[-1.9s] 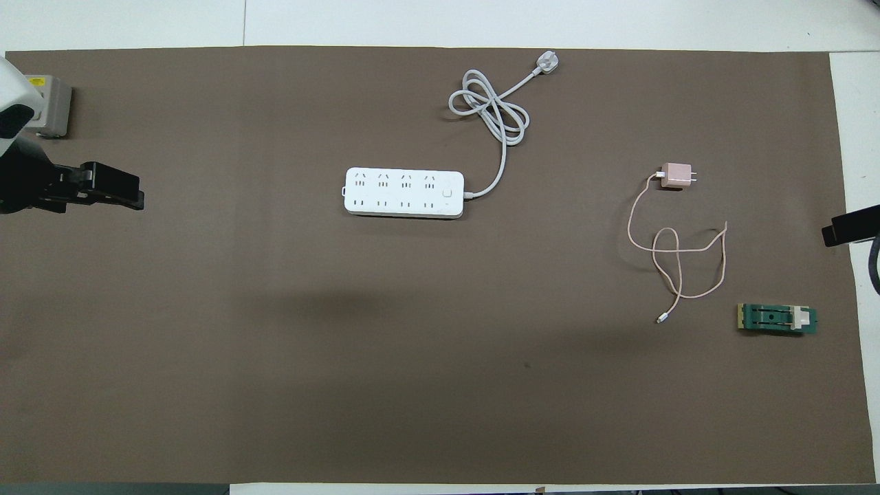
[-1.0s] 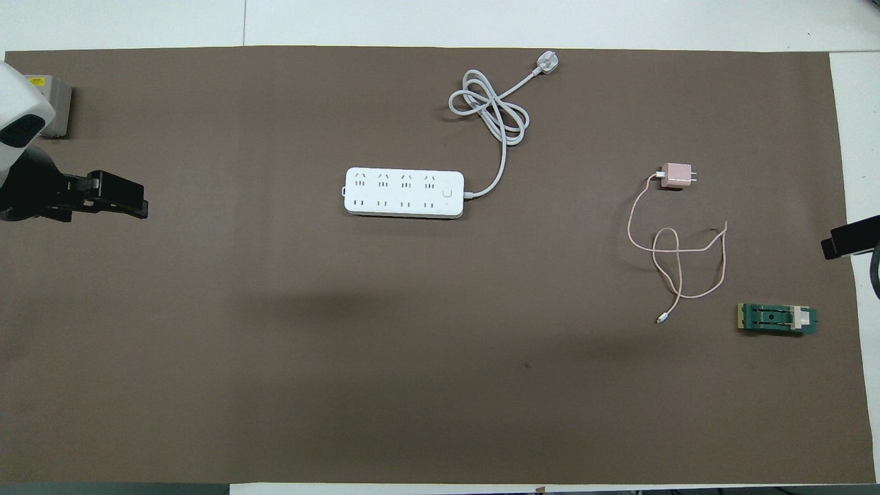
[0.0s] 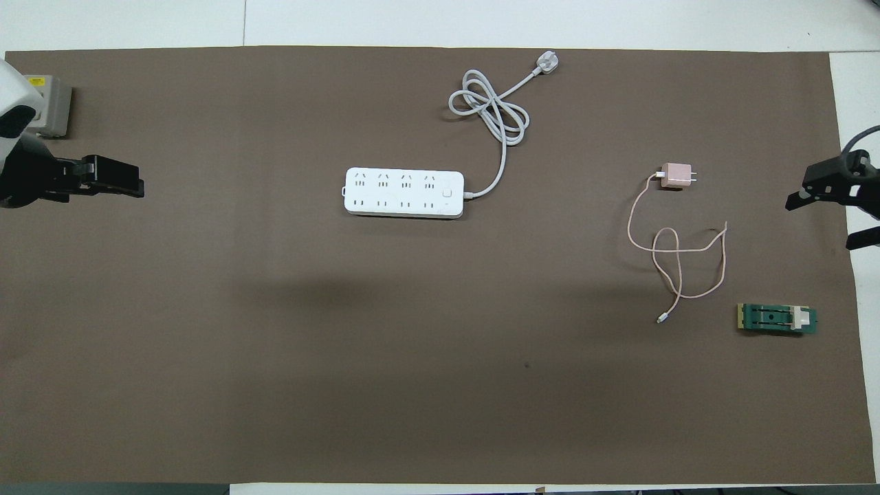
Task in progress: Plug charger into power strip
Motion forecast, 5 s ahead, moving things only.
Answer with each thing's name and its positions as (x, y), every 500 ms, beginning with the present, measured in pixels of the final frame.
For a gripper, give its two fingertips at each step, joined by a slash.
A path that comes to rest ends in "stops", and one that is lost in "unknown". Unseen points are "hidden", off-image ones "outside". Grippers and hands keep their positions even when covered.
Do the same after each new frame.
pink charger with cable: (677, 176) (677, 176) (677, 176) (677, 176) (677, 176) (677, 176) (677, 176) (677, 176) (674, 181) (670, 185) (660, 183)
robot's left gripper: (135, 188)/(64, 193) (157, 211)/(88, 214) (210, 223)/(158, 234) (293, 227)/(270, 237) (386, 212)/(377, 227) (447, 210)/(444, 225) (467, 199)/(465, 213) (474, 191)/(470, 205) (469, 188)/(465, 202) (472, 175)/(467, 189) (473, 168)/(468, 182)
robot's right gripper: (851, 239)/(793, 203) (787, 219)/(756, 167) (752, 215)/(734, 160) (725, 214)/(713, 163) (708, 208)/(699, 159) (701, 212)/(692, 164) (693, 211)/(685, 165) (690, 207)/(683, 162) (681, 197)/(677, 169) (679, 188)/(677, 170) (672, 193)/(668, 175)

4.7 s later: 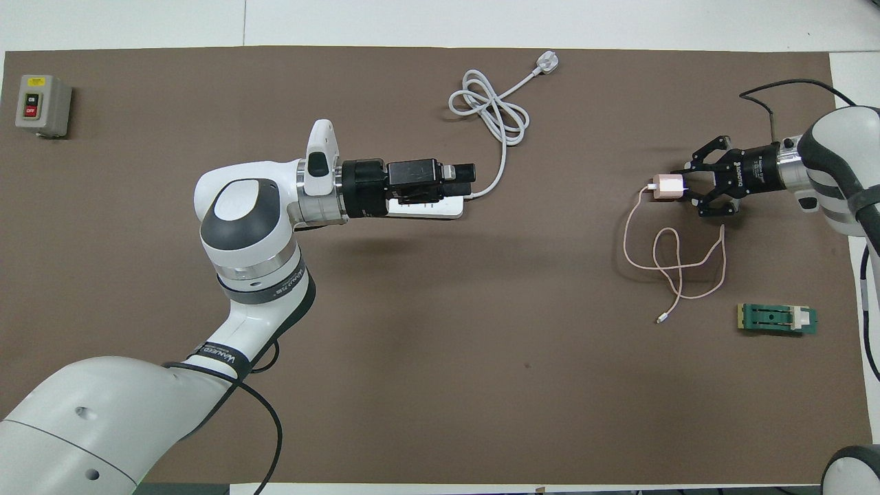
pink charger with cable: (668, 187) (652, 178) (636, 170) (601, 165) (538, 160) (497, 156) (477, 161) stops
robot's left gripper: (473, 170)/(469, 184) (471, 164)/(467, 181) (459, 147)/(458, 167) (451, 144)/(452, 165) (453, 145)/(453, 166) (460, 149)/(459, 170) (465, 158)/(462, 177) (472, 164)/(469, 181) (479, 167)/(475, 183) (490, 174)/(488, 180) (491, 174)/(488, 180)
robot's right gripper: (675, 192)/(673, 174) (674, 188)/(669, 169) (658, 178)/(653, 158) (612, 175)/(607, 152) (538, 173)/(534, 150) (507, 167)/(504, 142) (494, 172)/(490, 147) (492, 175)/(487, 151) stops

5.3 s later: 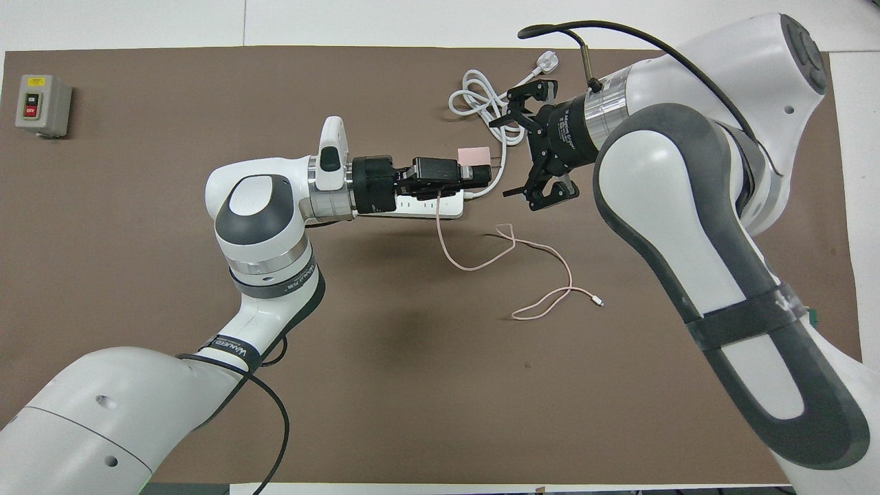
pink charger with cable: (474, 162) (457, 141) (376, 158) (295, 175) (237, 183) (199, 183) (175, 179) (194, 192) (247, 208) hidden hidden
robot's left gripper: (488, 170)/(485, 176) (475, 148)/(471, 154) (416, 152)/(406, 160) (296, 188)/(281, 191) (241, 202)/(224, 204) (213, 202)/(194, 204) (199, 201)/(180, 203) (213, 194)/(195, 202) (278, 203)/(267, 219) (322, 188)/(318, 207) (368, 172)/(366, 189)
robot's right gripper: (509, 189)/(496, 127) (557, 174)/(546, 108) (627, 180)/(605, 116) (710, 188)/(665, 143) (803, 189)/(739, 171) (868, 203)/(794, 198) outside/(829, 226) outside/(844, 237) outside/(850, 247) stops

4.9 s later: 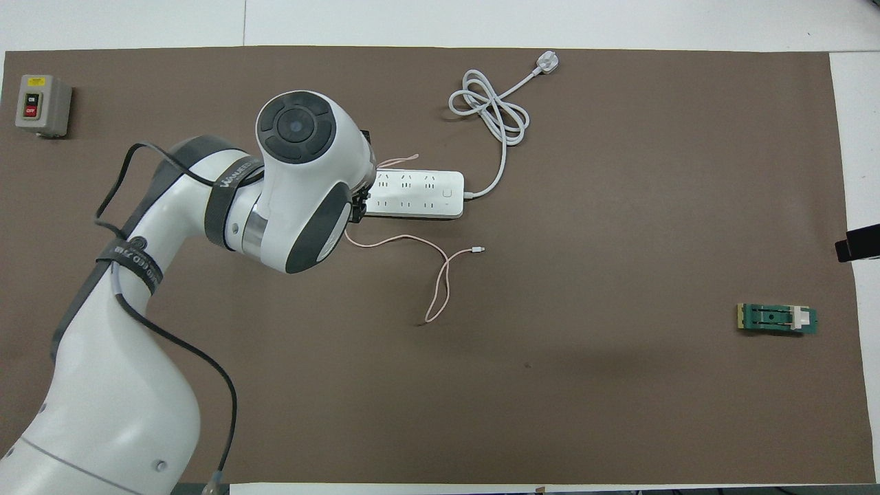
robot's left gripper: (364, 176)/(363, 194) (353, 158)/(351, 174) (311, 148)/(309, 164) (294, 149)/(291, 165) (264, 144)/(261, 160) (339, 162)/(335, 177) (350, 182)/(346, 197) (353, 186)/(350, 201) (359, 186)/(356, 201) stops

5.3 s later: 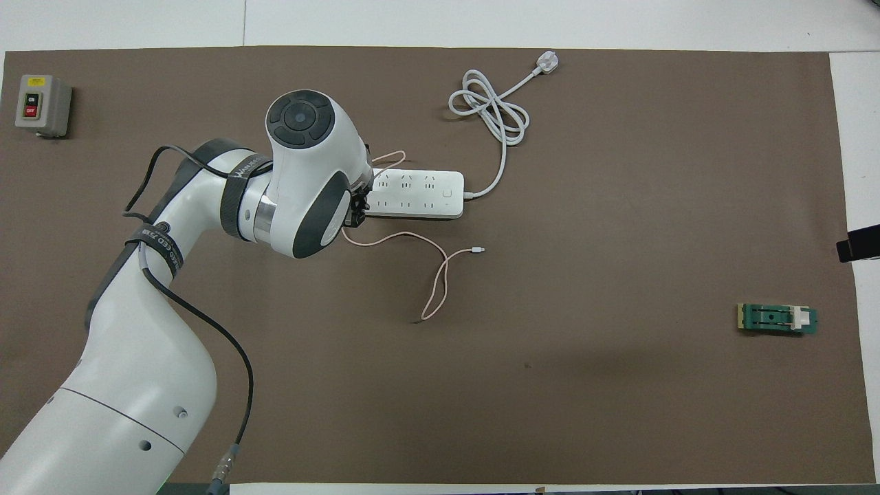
robot's left gripper: (365, 189)/(363, 205) (367, 195)/(365, 210) (367, 196)/(365, 211) (367, 196)/(365, 212) (367, 196)/(365, 211) (367, 196)/(365, 211) (367, 196)/(366, 211) (367, 196)/(366, 211) (357, 174)/(352, 221) (338, 154)/(329, 206) (263, 130)/(232, 182)

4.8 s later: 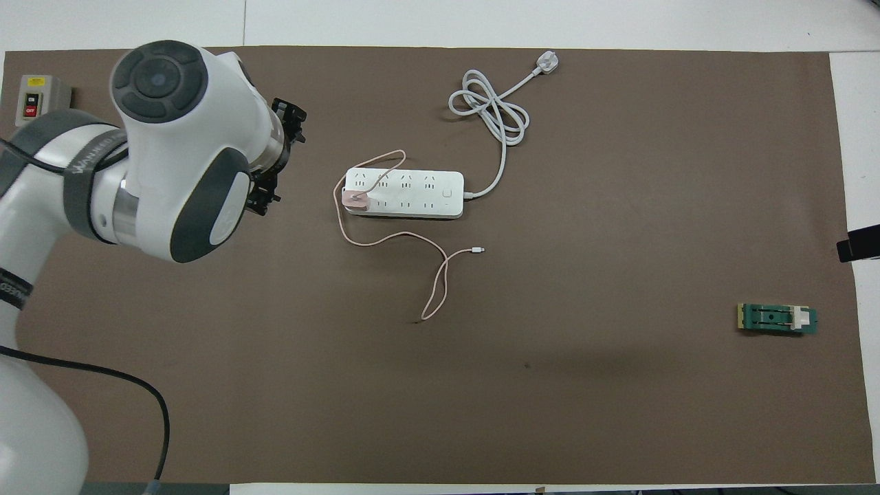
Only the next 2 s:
robot's left gripper: (298, 140)/(277, 195) (185, 125)/(129, 164) (100, 170)/(23, 189) (94, 224)/(13, 236) (121, 222)/(44, 229)

